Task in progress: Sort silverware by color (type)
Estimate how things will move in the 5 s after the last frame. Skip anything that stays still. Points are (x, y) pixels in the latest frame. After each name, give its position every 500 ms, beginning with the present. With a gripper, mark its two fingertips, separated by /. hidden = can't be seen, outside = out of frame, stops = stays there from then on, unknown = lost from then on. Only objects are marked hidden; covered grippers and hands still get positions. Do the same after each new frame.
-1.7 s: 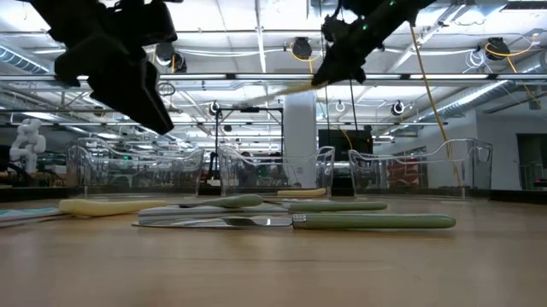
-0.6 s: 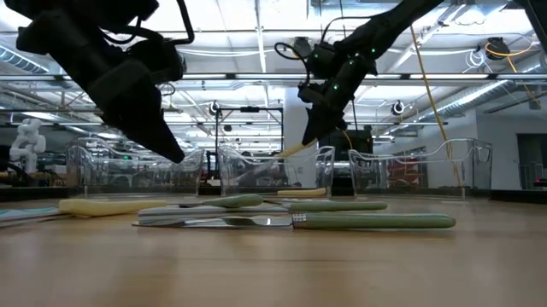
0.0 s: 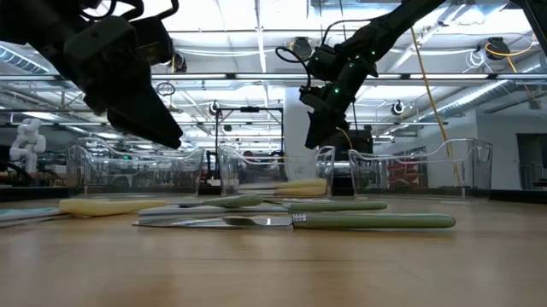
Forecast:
robot's left gripper: (180, 145)/(180, 136) (169, 144)/(169, 135) (149, 145)/(151, 133) (134, 152)/(133, 145) (125, 176)/(124, 176) (95, 178)/(101, 175) (102, 175)/(112, 171) (100, 193)/(115, 191) (104, 175)/(115, 174) (107, 181)/(113, 187) (104, 214)/(115, 225)
robot's right gripper: (305, 147)/(308, 148) (302, 120)/(304, 122) (328, 101)/(328, 103) (365, 127)/(360, 129) (356, 127)/(349, 129) (350, 119)/(343, 121) (340, 128)/(334, 127) (327, 133)/(324, 133) (333, 143)/(330, 142) (346, 154)/(341, 152) (345, 152)/(340, 151)

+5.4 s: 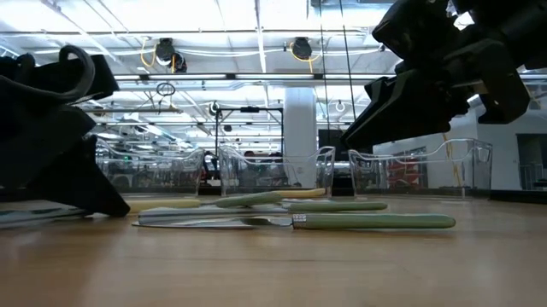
yellow-handled knife: (174, 206) (165, 190) (183, 133) hidden hidden hidden hidden hidden (248, 3) (318, 41) (391, 90)
robot's left gripper: (106, 224)/(110, 230) (102, 195)/(107, 201) (133, 145)/(139, 148) outside outside outside outside outside outside outside outside
robot's right gripper: (344, 152)/(339, 150) (343, 151)/(338, 149) (336, 163)/(332, 161) (297, 103)/(295, 107) outside outside outside outside outside (306, 68)/(305, 71) (391, 132)/(387, 133)

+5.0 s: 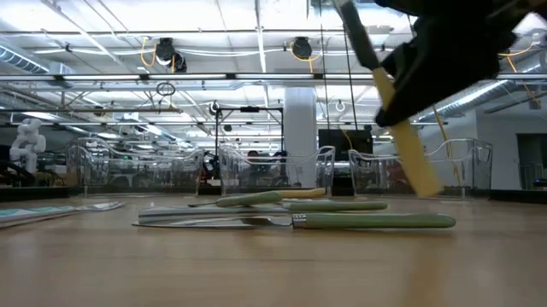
yellow-handled knife: (385, 90) (466, 91) (494, 80) (493, 77) (474, 51) (449, 20) (422, 8) (412, 3) (409, 2) (376, 21) (333, 48)
robot's left gripper: outside outside outside outside outside outside outside outside outside (247, 16)/(249, 14) (324, 98)/(324, 98)
robot's right gripper: (385, 130)/(382, 131) (455, 140)/(446, 141) (488, 126)/(475, 128) (476, 124)/(463, 126) (467, 122)/(455, 124) (464, 48)/(433, 64) (431, 39)/(411, 47) (408, 50)/(403, 51) (413, 67)/(410, 67) (366, 56)/(366, 56) (343, 92)/(342, 91)

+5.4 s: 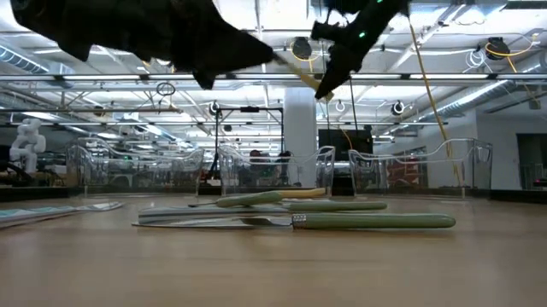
yellow-handled knife: (295, 71) (285, 123) (281, 134) (279, 172) (280, 192) stops
robot's left gripper: (271, 57)/(271, 54) (262, 69)/(262, 66) (268, 47)/(268, 43) (268, 50)/(268, 45) (268, 50)/(268, 46) (258, 84)/(258, 82) (244, 99)/(244, 96) (216, 87)/(216, 83) (214, 92)/(213, 88) (212, 99)/(212, 96) (212, 99)/(212, 96)
robot's right gripper: (315, 100)/(315, 100) (315, 147)/(315, 145) (314, 147)/(315, 146) (309, 146)/(309, 145) (301, 146)/(302, 144) (296, 108)/(297, 109) (320, 105)/(319, 107) (328, 146)/(328, 146) (345, 184)/(340, 180) (347, 219)/(342, 208) (353, 226)/(352, 222)

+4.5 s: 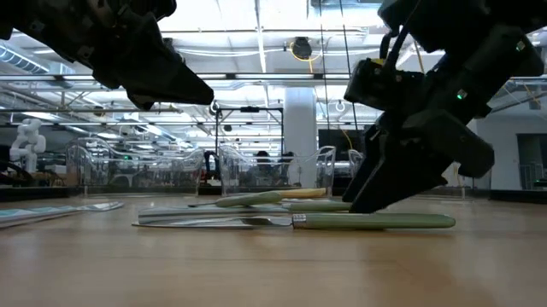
green-handled knife: (292, 206) (292, 207) (292, 205) (291, 194) (291, 178) (291, 161) (292, 141) (301, 112) (315, 95) (323, 107) (308, 133)
green-handled knife: (236, 200) (236, 200) (234, 200) (222, 203) (176, 216) (130, 229) (102, 237) stops
robot's left gripper: (212, 99)/(212, 96) (212, 99)/(212, 96) (212, 99)/(212, 96) (212, 99)/(212, 96) (214, 103)/(213, 100) (214, 103)/(214, 100) (218, 95)/(218, 92) (221, 95)/(221, 92) (231, 102)/(231, 100) (254, 83)/(255, 81) (249, 98)/(253, 105)
robot's right gripper: (347, 219)/(342, 208) (353, 226)/(352, 222) (355, 217)/(354, 214) (351, 205)/(350, 203) (355, 178)/(353, 177) (353, 162)/(351, 162) (350, 161)/(348, 161) (356, 118)/(354, 118) (370, 102)/(369, 103) (374, 114)/(373, 114) (360, 143)/(360, 143)

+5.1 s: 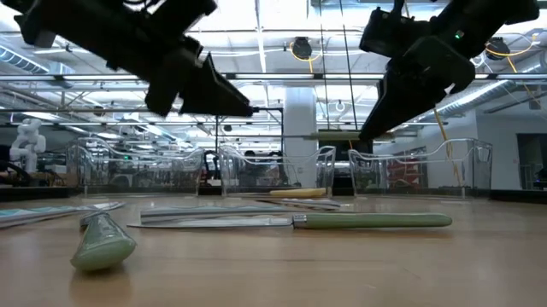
green-handled knife: (306, 136) (297, 133) (279, 123) (257, 111) (235, 99) (179, 88) (146, 98) (136, 127) (134, 141) (135, 149) (138, 151)
robot's left gripper: (248, 104)/(252, 114) (273, 125)/(273, 142) (271, 129)/(271, 136) (269, 139)/(269, 140) (231, 107)/(231, 107) (172, 90)/(172, 90) (138, 99)/(138, 99) (130, 127)/(130, 128) (124, 142)/(125, 143) (127, 148)/(128, 148) (133, 150)/(133, 150)
robot's right gripper: (358, 144)/(357, 144) (350, 140)/(349, 140) (352, 141)/(351, 142) (355, 141)/(353, 142) (395, 134)/(392, 135) (381, 125)/(377, 127) (384, 130)/(380, 130) (395, 131)/(388, 132) (390, 129)/(384, 129) stops

